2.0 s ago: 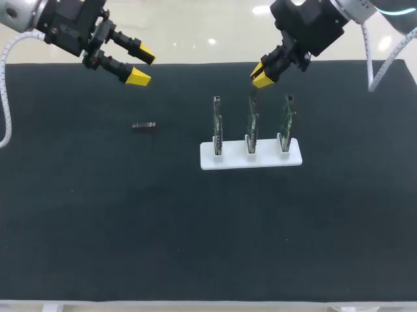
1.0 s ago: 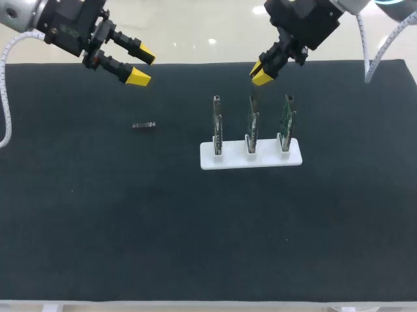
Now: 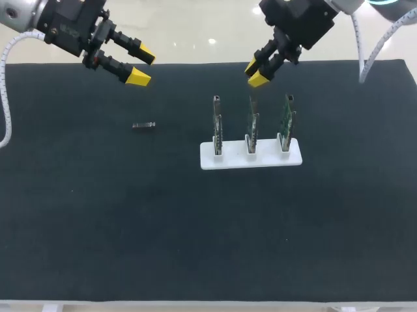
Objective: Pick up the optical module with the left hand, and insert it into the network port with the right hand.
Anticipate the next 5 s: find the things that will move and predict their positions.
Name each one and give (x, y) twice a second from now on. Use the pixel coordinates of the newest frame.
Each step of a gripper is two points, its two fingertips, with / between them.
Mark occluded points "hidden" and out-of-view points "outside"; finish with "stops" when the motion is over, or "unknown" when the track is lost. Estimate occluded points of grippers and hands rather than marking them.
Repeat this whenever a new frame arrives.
silver optical module: (253, 92) (253, 105) stops
robot's left gripper: (154, 58)/(147, 83) (154, 58)/(147, 83) (154, 58)/(147, 83) (154, 58)/(147, 83) (154, 58)/(147, 83) (154, 58)/(147, 83) (154, 58)/(147, 83) (154, 58)/(147, 83) (154, 58)/(147, 83) (154, 58)/(147, 83) (145, 64)/(140, 87)
robot's right gripper: (252, 84)/(250, 76) (253, 80)/(250, 66) (249, 83)/(249, 82) (249, 88)/(249, 87) (250, 94)/(250, 93) (249, 95)/(249, 95) (255, 87)/(255, 87) (273, 68)/(273, 67) (298, 55)/(298, 55) (306, 64)/(302, 50) (308, 70)/(301, 45)

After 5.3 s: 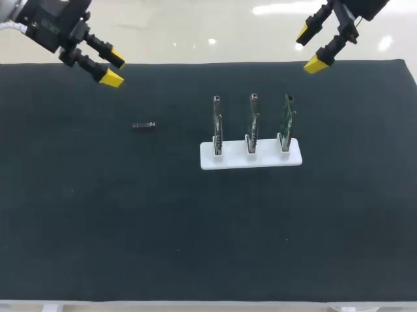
silver optical module: (144, 126) (144, 126) (144, 126) (144, 126) (144, 126) (144, 126) (144, 126) (144, 126) (144, 126) (144, 121) (138, 91)
robot's left gripper: (123, 63)/(119, 85) (113, 76)/(116, 100) (119, 96)/(119, 119) (128, 102)/(124, 125) (132, 109)/(128, 131) (135, 113)/(132, 135) (133, 113)/(131, 136) (133, 114)/(131, 135) (134, 120)/(133, 132) (133, 121)/(133, 130) (133, 94)/(129, 103)

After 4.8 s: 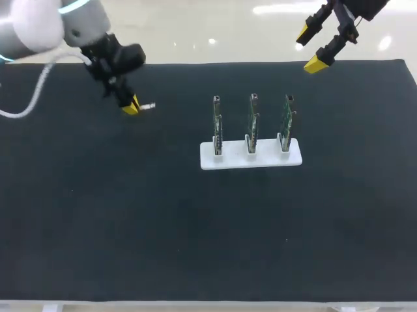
silver optical module: (145, 108) (128, 66) (90, 34) (83, 37) (94, 40) (135, 44) (185, 52) (209, 54) stops
robot's left gripper: (136, 107)/(134, 116) (124, 71)/(118, 80) (93, 41)/(84, 50) (82, 45)/(74, 55) (86, 39)/(80, 51) (136, 50)/(132, 62) (186, 57)/(184, 69) (206, 61)/(205, 72) stops
robot's right gripper: (308, 70)/(301, 45) (308, 70)/(301, 45) (308, 70)/(301, 45) (308, 70)/(301, 45) (308, 70)/(301, 45) (308, 70)/(301, 45) (308, 70)/(301, 45) (308, 70)/(301, 45) (308, 70)/(301, 45) (281, 67)/(279, 40) (235, 70)/(238, 41)

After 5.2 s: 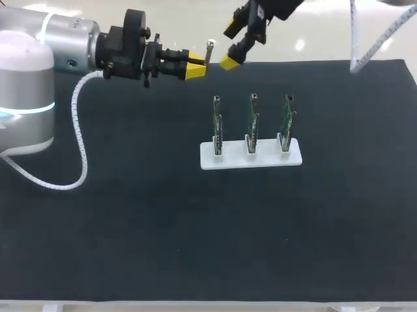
robot's left gripper: (206, 61)/(204, 73) (206, 61)/(204, 73) (206, 61)/(204, 73) (206, 61)/(204, 73) (206, 61)/(204, 73) (206, 61)/(204, 73) (206, 58)/(204, 76) (207, 53)/(203, 81) (178, 61)/(173, 88) (141, 60)/(134, 88) (130, 57)/(120, 84)
robot's right gripper: (225, 66)/(229, 37) (211, 55)/(215, 34) (210, 55)/(212, 41) (210, 57)/(213, 45) (212, 54)/(214, 45) (208, 52)/(209, 47) (207, 52)/(208, 48) (206, 51)/(207, 47) (206, 50)/(207, 45) (211, 47)/(212, 43) (218, 48)/(218, 44)

